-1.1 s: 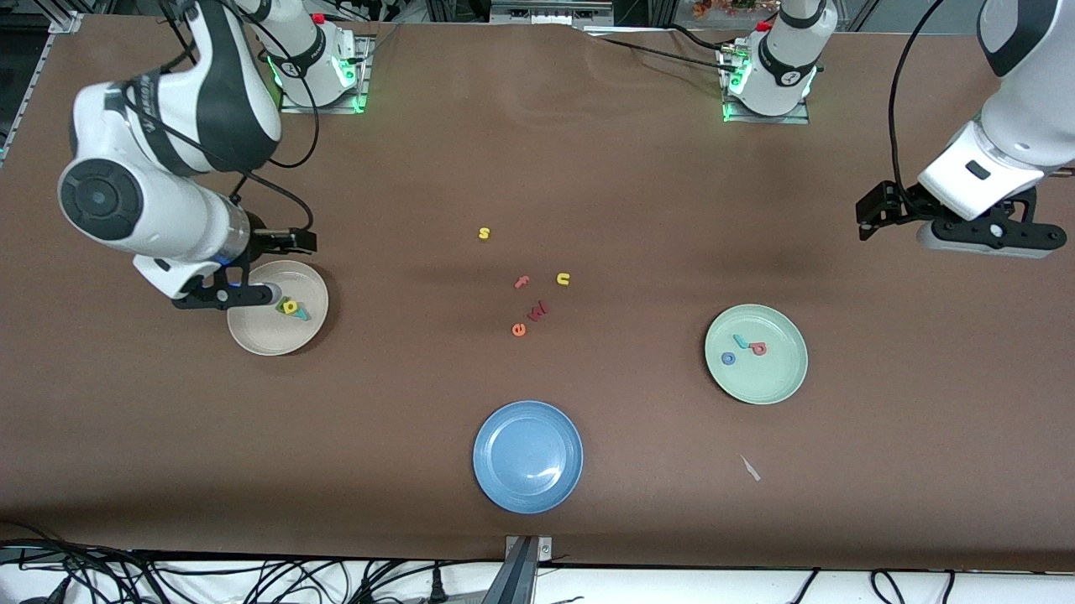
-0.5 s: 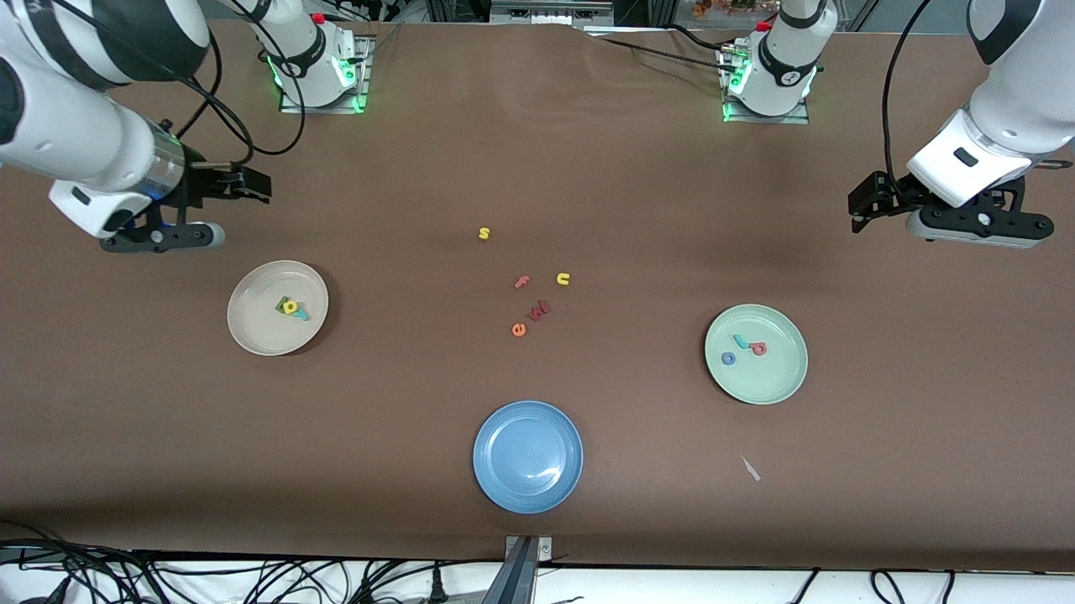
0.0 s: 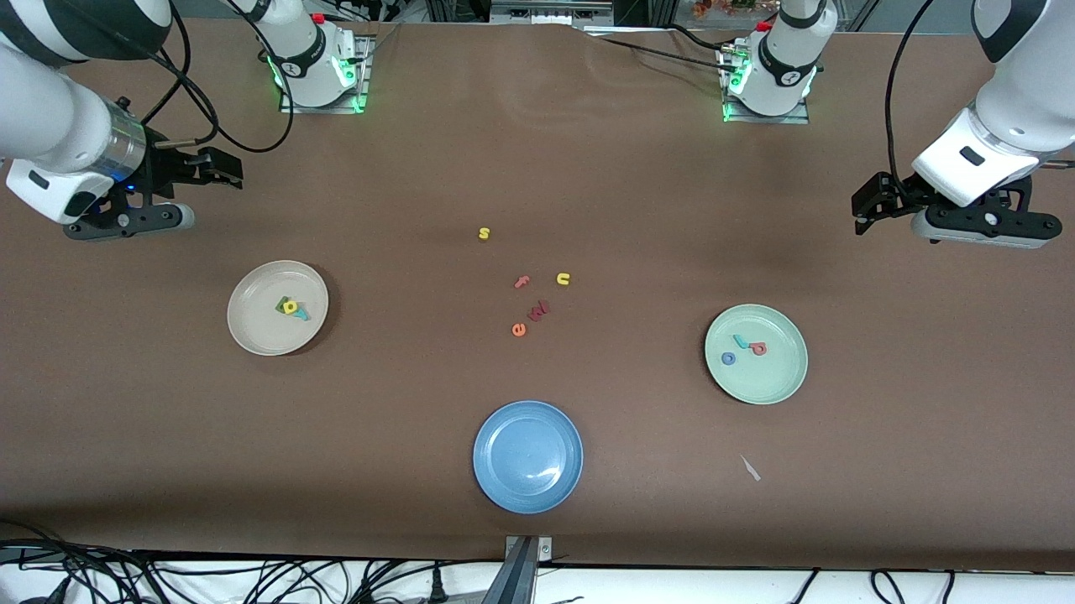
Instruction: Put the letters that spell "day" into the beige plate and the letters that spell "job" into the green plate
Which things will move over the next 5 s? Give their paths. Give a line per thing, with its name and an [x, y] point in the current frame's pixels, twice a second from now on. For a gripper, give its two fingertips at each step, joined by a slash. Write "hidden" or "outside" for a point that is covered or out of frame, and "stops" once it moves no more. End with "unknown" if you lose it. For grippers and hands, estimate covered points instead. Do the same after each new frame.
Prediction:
robot's right gripper: [176, 192]/[238, 183] [159, 193]/[223, 179] [139, 199]/[204, 186] [118, 212]/[184, 201] [105, 213]/[171, 204] stops

